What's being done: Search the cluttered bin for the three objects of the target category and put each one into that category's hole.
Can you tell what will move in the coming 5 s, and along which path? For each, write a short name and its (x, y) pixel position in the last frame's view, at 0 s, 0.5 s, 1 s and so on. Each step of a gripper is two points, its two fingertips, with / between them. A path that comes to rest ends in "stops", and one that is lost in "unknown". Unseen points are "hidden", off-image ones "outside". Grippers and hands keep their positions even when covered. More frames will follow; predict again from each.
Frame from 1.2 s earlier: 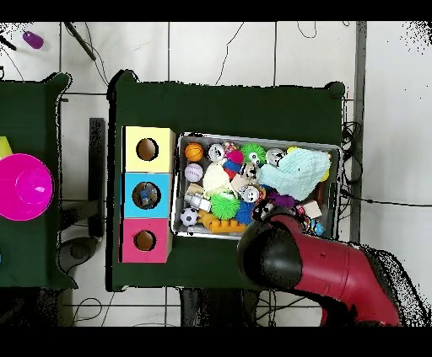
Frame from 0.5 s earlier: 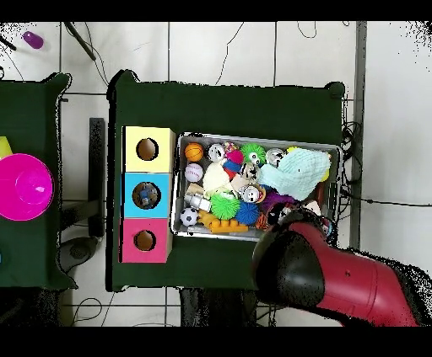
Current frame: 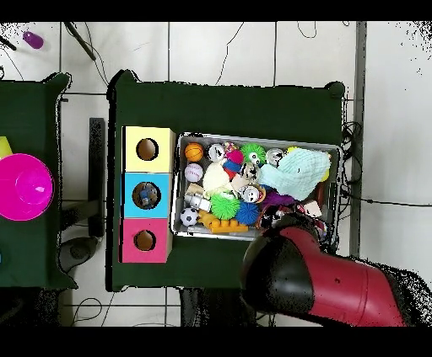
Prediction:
gripper: (301, 207)/(301, 207) (273, 214)/(273, 214) (250, 212)/(250, 212) (245, 212)/(245, 212) (248, 210)/(248, 210) (252, 196)/(252, 196) (261, 192)/(261, 192) (261, 189)/(261, 189) (252, 190)/(252, 190) (244, 191)/(244, 191) (238, 193)/(238, 193)

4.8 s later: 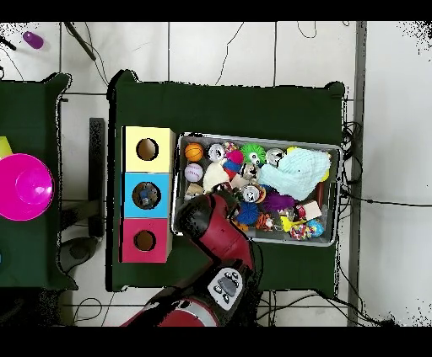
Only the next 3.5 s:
gripper: (241, 192)/(241, 192) (232, 192)/(232, 192) (218, 193)/(218, 193) (219, 191)/(223, 203) (231, 198)/(236, 211) (233, 203)/(237, 215) (236, 205)/(241, 217) (242, 202)/(247, 214)

